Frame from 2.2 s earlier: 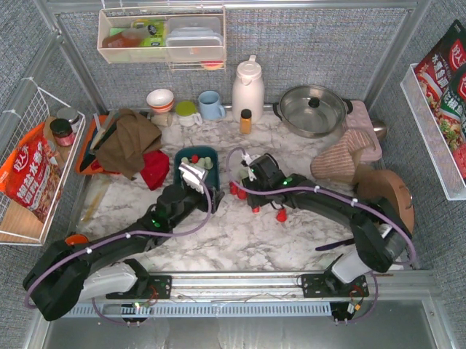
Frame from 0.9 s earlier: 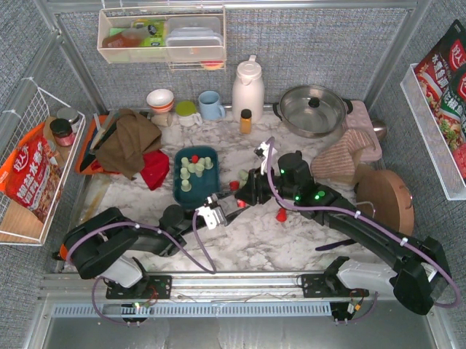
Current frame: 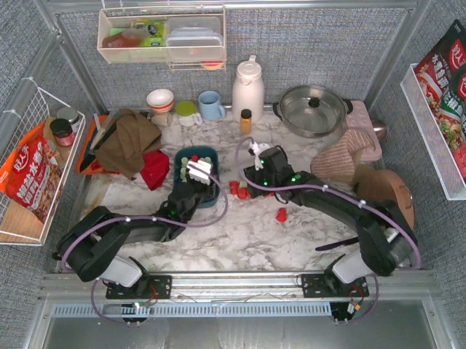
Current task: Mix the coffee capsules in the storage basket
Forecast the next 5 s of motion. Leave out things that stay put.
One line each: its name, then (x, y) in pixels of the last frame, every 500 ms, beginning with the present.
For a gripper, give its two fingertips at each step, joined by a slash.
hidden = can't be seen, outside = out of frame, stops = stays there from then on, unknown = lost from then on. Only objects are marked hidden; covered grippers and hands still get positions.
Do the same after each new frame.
red coffee capsule: (250, 193) hidden hidden hidden hidden (230, 186) (218, 177) hidden hidden (200, 191) (200, 191)
red coffee capsule: (268, 193) hidden (268, 193) (268, 193) hidden hidden (268, 193) (267, 193) (260, 190) (249, 189) (240, 195)
robot's left gripper: (204, 170)/(217, 174) (199, 170)/(217, 172) (204, 172)/(223, 177) (232, 184)/(244, 203) (242, 182)/(251, 198) (235, 184)/(240, 190) (201, 183)/(208, 185) (193, 188)/(210, 189) (203, 186)/(222, 194) (232, 186)/(246, 207) (239, 183)/(252, 203)
robot's right gripper: (247, 189)/(261, 183) (247, 192)/(257, 187) (247, 188)/(254, 185) (247, 183)/(255, 179) (242, 189)/(248, 185) (243, 187)/(255, 180) (266, 188)/(283, 184) (262, 191)/(275, 189) (259, 187)/(268, 186) (245, 187)/(253, 184) (239, 196)/(245, 192)

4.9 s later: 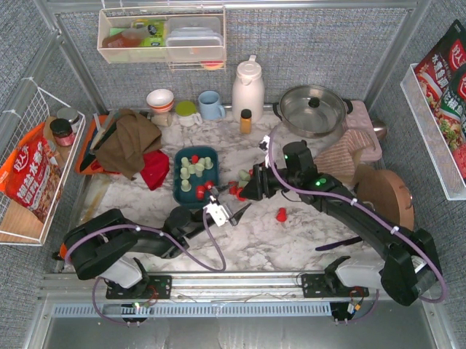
red coffee capsule: (241, 195) (233, 194) (227, 194) hidden hidden hidden hidden (191, 200) stops
red coffee capsule: (281, 214) (281, 214) (281, 215) (281, 215) (280, 216) (273, 213) (262, 207) (250, 202) (245, 203) (241, 200) (221, 182)
robot's left gripper: (239, 183)/(252, 203) (243, 190)/(248, 197) (222, 185)/(231, 192) (197, 180)/(208, 182) (187, 190)/(207, 189) (186, 186)/(208, 186) (223, 193)/(240, 212) (243, 191)/(255, 216) (243, 191)/(253, 208) (240, 192)/(248, 203) (216, 179)/(228, 185)
robot's right gripper: (239, 195)/(246, 191) (237, 196)/(243, 192) (257, 184)/(272, 178) (281, 184)/(301, 186) (282, 206)/(296, 209) (279, 212)/(284, 213) (261, 195)/(266, 196) (243, 193)/(247, 191) (240, 197)/(243, 195) (238, 193)/(247, 188) (250, 181)/(264, 176)

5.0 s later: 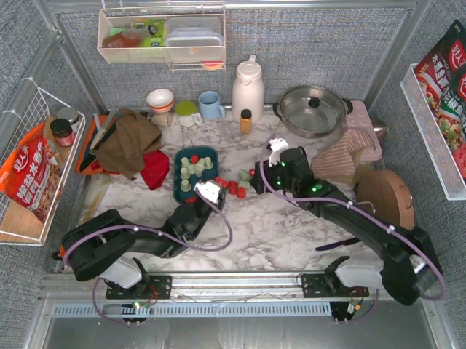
red coffee capsule: (221, 182) hidden (203, 198) hidden hidden hidden hidden (205, 199) stops
red coffee capsule: hidden hidden hidden hidden (253, 174) (251, 186) (243, 200) (238, 200) (227, 191) (206, 170) hidden
robot's left gripper: (217, 180)/(228, 185) (199, 180)/(213, 180) (192, 179)/(212, 179) (193, 180)/(213, 181) (197, 181)/(217, 184) (217, 182)/(235, 201) (234, 182)/(249, 206) (241, 190)/(248, 201) (226, 187)/(236, 198) (196, 165)/(209, 168) (193, 174)/(212, 175)
robot's right gripper: (250, 181)/(264, 176) (258, 185)/(265, 177) (263, 187)/(267, 178) (261, 185)/(265, 176) (261, 176)/(263, 172) (248, 181)/(252, 177) (237, 197)/(240, 194) (236, 199)/(238, 196) (245, 186)/(252, 181) (250, 187)/(260, 184) (238, 191)/(247, 185)

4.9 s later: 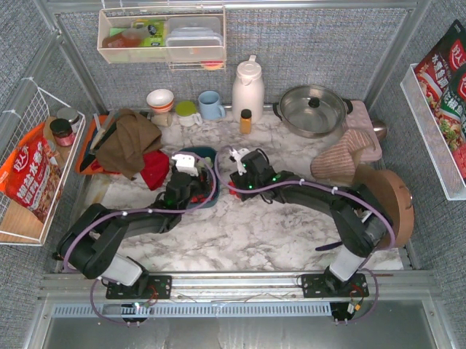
red coffee capsule: (241, 193) hidden (239, 192) (235, 190) (233, 191) (233, 191) (232, 189) (220, 174) hidden hidden hidden
robot's left gripper: (193, 174)/(212, 175) (192, 175)/(212, 177) (199, 179)/(220, 190) (227, 181)/(241, 201) (233, 182)/(242, 194) (235, 184)/(242, 193) (235, 182)/(242, 191) (217, 174)/(226, 180) (192, 167)/(212, 169) (190, 167)/(211, 170) (197, 171)/(217, 178)
robot's right gripper: (238, 192)/(247, 186) (236, 191)/(242, 186) (238, 187)/(242, 184) (233, 186)/(237, 183) (233, 190)/(236, 186) (233, 189)/(237, 185) (232, 190)/(239, 184) (244, 182)/(256, 174) (247, 179)/(259, 173) (249, 181)/(260, 180) (249, 181)/(255, 181)

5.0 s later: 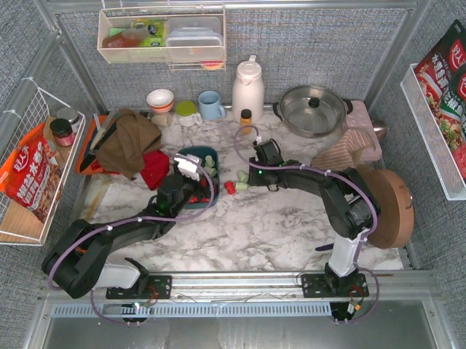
robot's left gripper: (198, 172)/(219, 179) (222, 179)/(238, 199) (233, 177)/(247, 201) (237, 183)/(245, 196) (205, 159)/(217, 165) (196, 160)/(208, 163) (195, 166)/(207, 168) (192, 160)/(209, 163) (192, 159)/(211, 164) (203, 173)/(221, 184) (210, 179)/(227, 194)
robot's right gripper: (250, 181)/(255, 181) (244, 184)/(250, 182) (238, 197)/(242, 192) (235, 196)/(240, 191) (245, 188)/(255, 181) (251, 191)/(262, 184) (251, 194)/(262, 187) (250, 194)/(261, 188) (238, 187)/(250, 184) (234, 182)/(246, 180) (236, 184)/(246, 181)

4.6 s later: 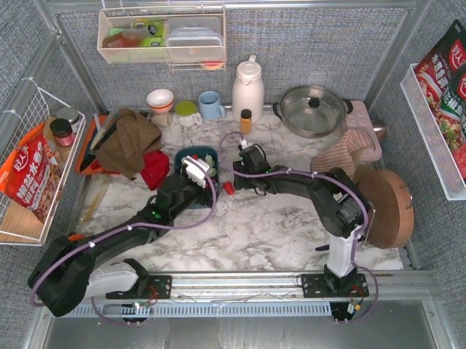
robot's left gripper: (205, 176)/(223, 187) (213, 179)/(229, 195) (231, 180)/(244, 202) (240, 186)/(246, 197) (235, 185)/(241, 195) (225, 183)/(233, 191) (202, 181)/(212, 185) (193, 187)/(211, 187) (183, 182)/(206, 179) (180, 182)/(203, 177) (199, 181)/(221, 185)
robot's right gripper: (235, 183)/(245, 181) (233, 184)/(242, 181) (232, 193)/(240, 188) (233, 193)/(240, 188) (236, 191)/(248, 183) (249, 181)/(270, 170) (277, 172)/(303, 172) (264, 179)/(281, 177) (263, 178)/(276, 175) stops

